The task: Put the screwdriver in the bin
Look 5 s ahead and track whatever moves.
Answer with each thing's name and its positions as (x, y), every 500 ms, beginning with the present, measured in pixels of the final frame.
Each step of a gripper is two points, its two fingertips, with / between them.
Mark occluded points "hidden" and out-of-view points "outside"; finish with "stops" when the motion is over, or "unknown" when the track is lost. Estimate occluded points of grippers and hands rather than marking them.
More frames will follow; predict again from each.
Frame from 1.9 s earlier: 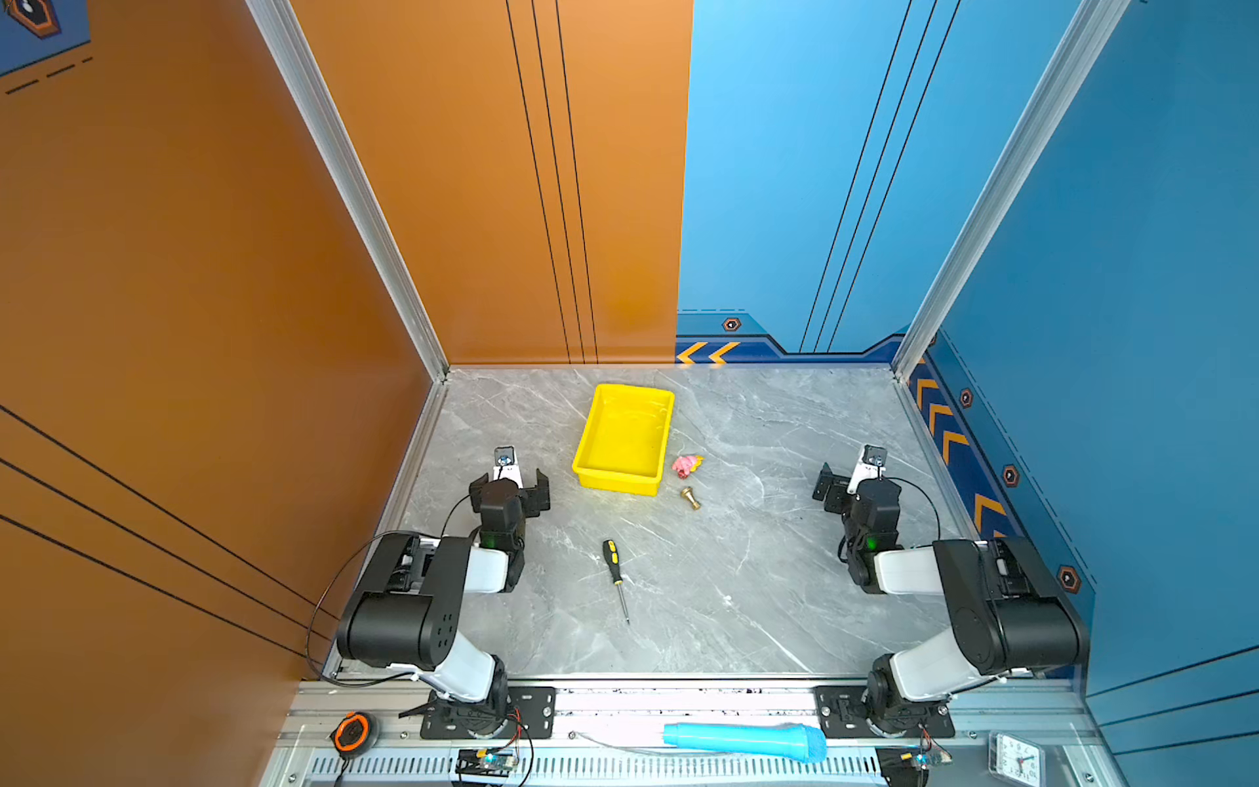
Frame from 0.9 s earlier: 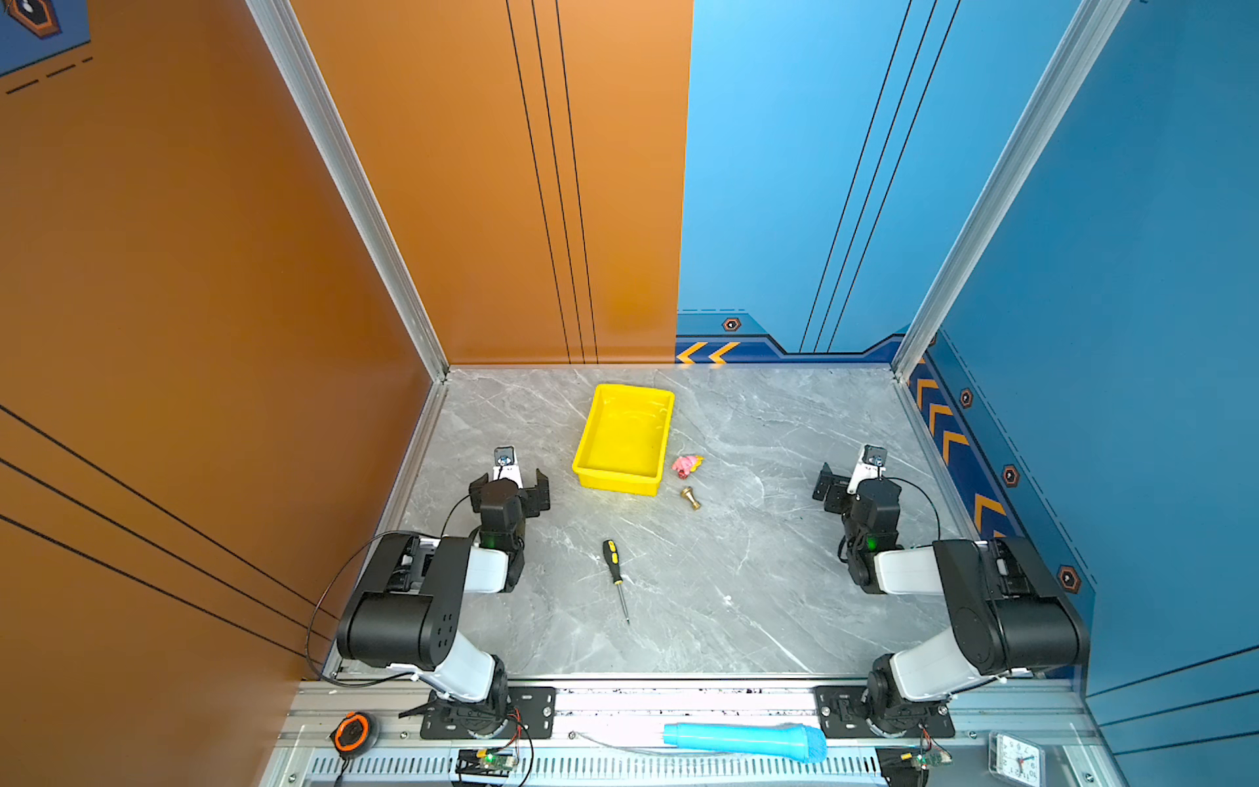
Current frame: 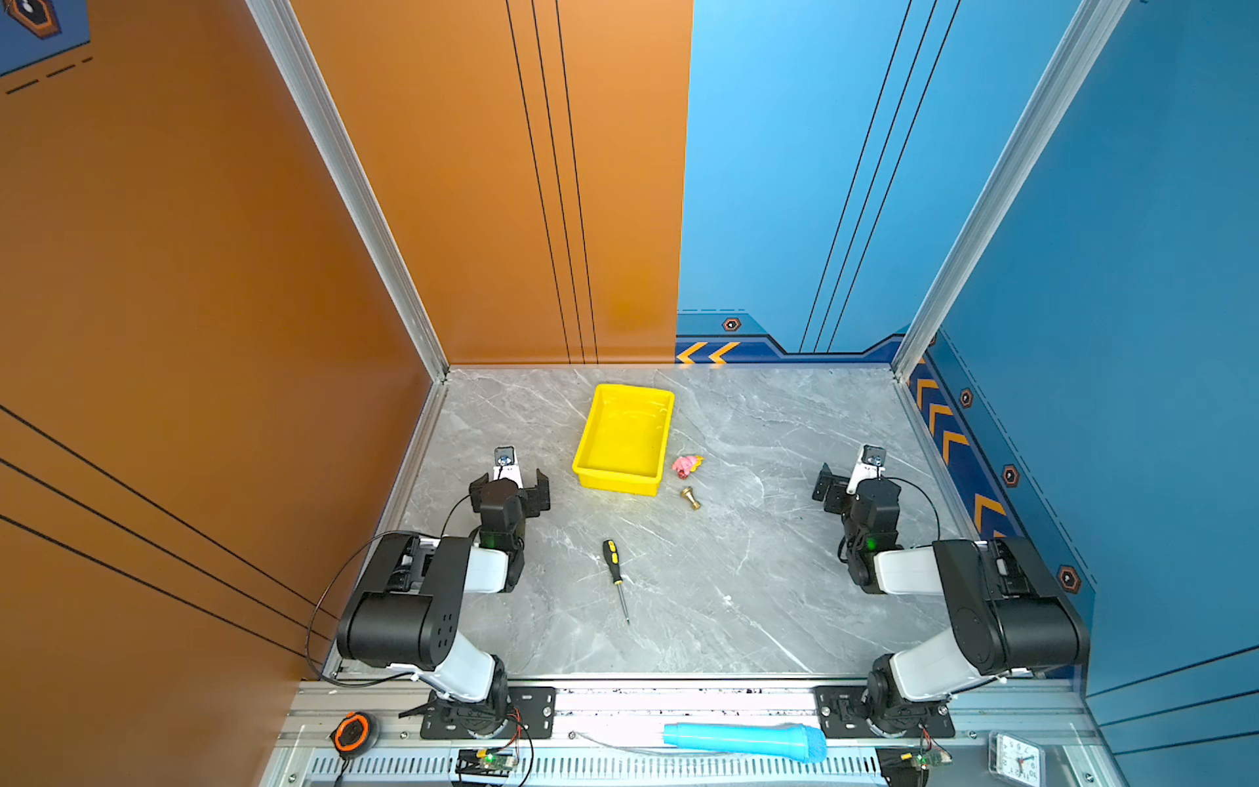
black and yellow screwdriver: (616, 576) (616, 576) (616, 576) (616, 576) (616, 576) (616, 576) (616, 576) (617, 578) (619, 578) (622, 550) (619, 501)
robot's left gripper: (490, 476)/(537, 473) (485, 459)/(535, 455) (497, 463)/(550, 456) (538, 486)/(590, 479) (564, 518)/(614, 506) (596, 545)/(633, 538) (604, 552)/(632, 547) (605, 557)/(625, 553) (611, 555)/(623, 553) (613, 537)/(625, 535) (614, 472)/(627, 472)
robot's right gripper: (825, 466)/(875, 476) (807, 451)/(861, 455) (773, 460)/(830, 460) (733, 498)/(786, 489) (710, 506)/(761, 493) (713, 510)/(764, 496) (725, 501)/(776, 489) (727, 500)/(778, 488) (726, 502)/(777, 488) (737, 488)/(789, 478) (738, 477)/(789, 468)

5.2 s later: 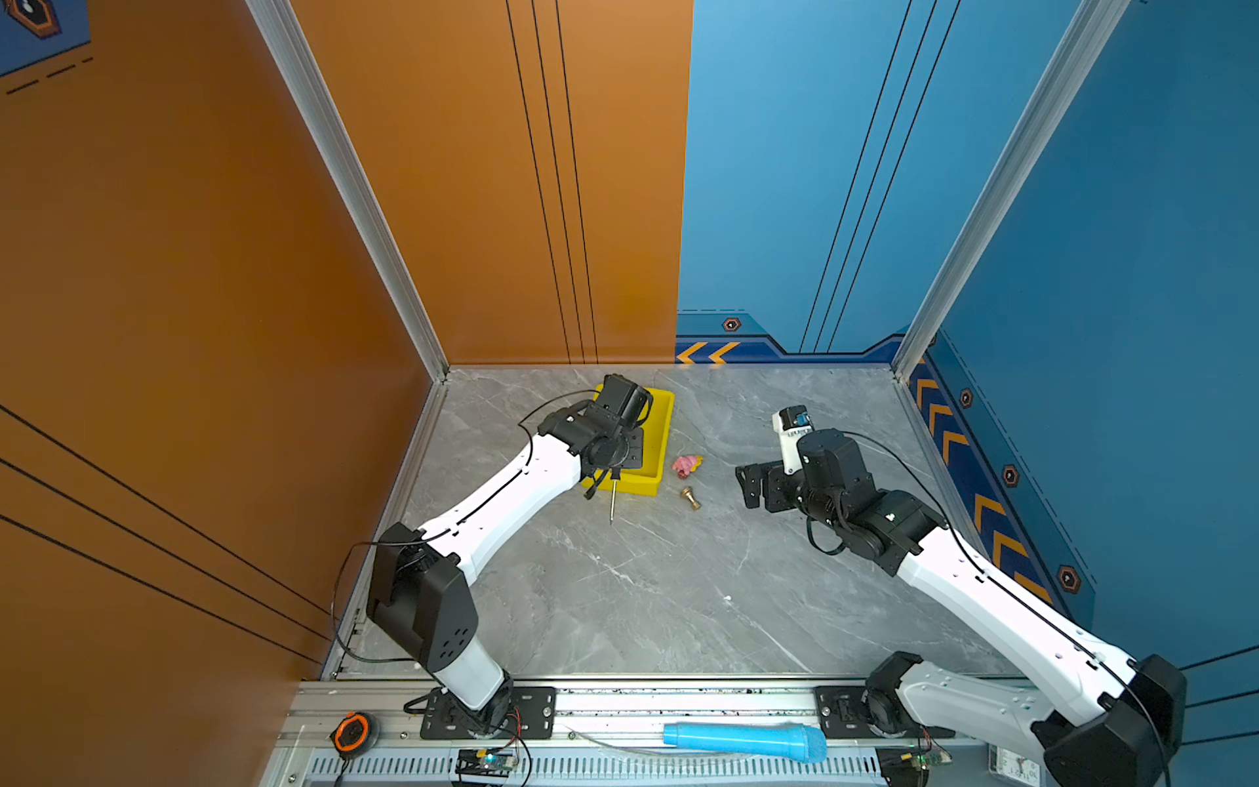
black and yellow screwdriver: (616, 478) (621, 434) (631, 418) (627, 428) (625, 436) stops
robot's left gripper: (613, 448)/(627, 448) (623, 402)/(636, 404) (634, 389)/(645, 391) (630, 403)/(641, 404) (623, 415)/(634, 416) (622, 424)/(633, 424) (623, 428)/(633, 429) (623, 428)/(633, 429) (616, 421)/(642, 422) (609, 401)/(653, 403) (585, 426)/(635, 433)
robot's right gripper: (737, 471)/(788, 462) (742, 448)/(792, 445) (740, 449)/(790, 448) (738, 452)/(787, 451) (730, 444)/(778, 444) (724, 447)/(773, 446) (730, 444)/(780, 444) (742, 441)/(793, 441) (749, 437)/(800, 438) (768, 438)/(820, 441) (791, 450)/(843, 456)

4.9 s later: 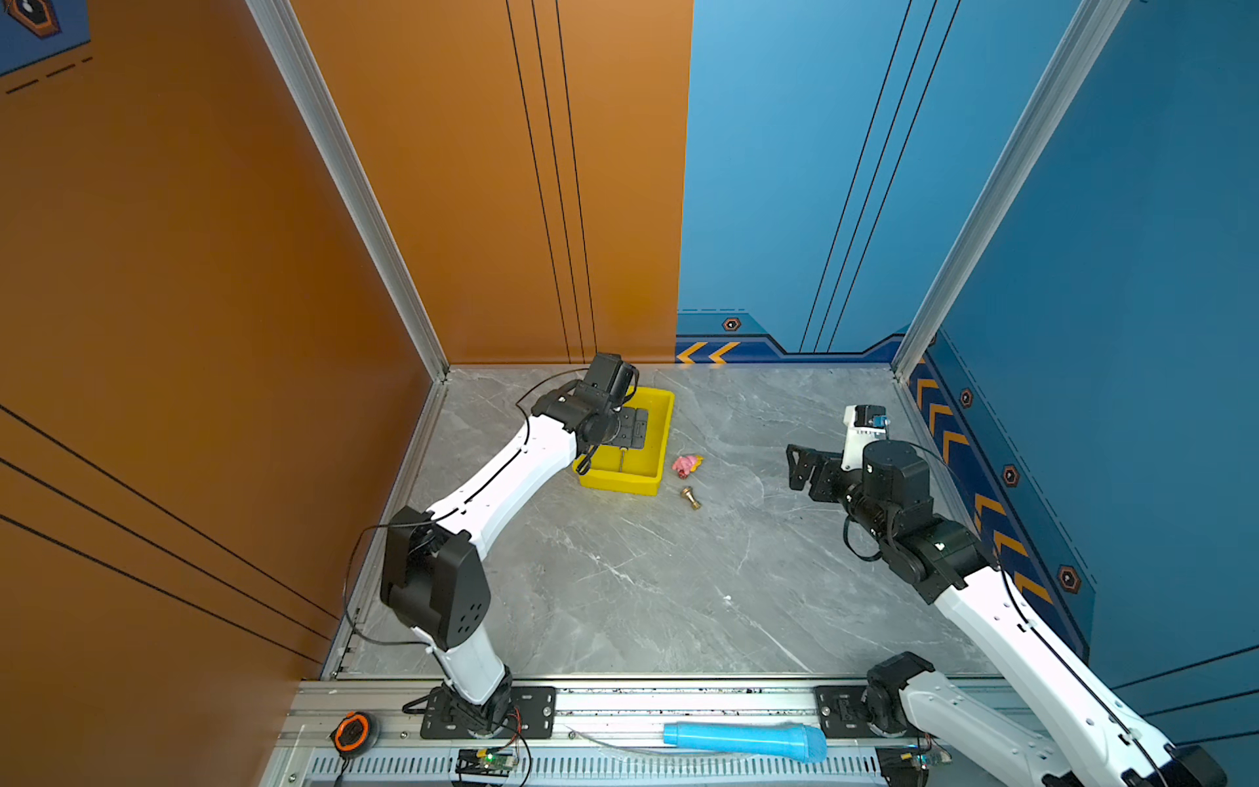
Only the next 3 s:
robot's left gripper: (588, 421)/(637, 428) (546, 475)/(598, 482) (492, 501)/(545, 499) (478, 507)/(528, 501) (483, 489)/(531, 483) (487, 479)/(534, 473) (490, 476)/(538, 472)
robot's right gripper: (789, 448)/(841, 454) (796, 457)/(849, 464) (824, 484)/(880, 499) (824, 497)/(878, 504) (828, 479)/(879, 487) (828, 473)/(878, 484) (832, 465)/(882, 477)

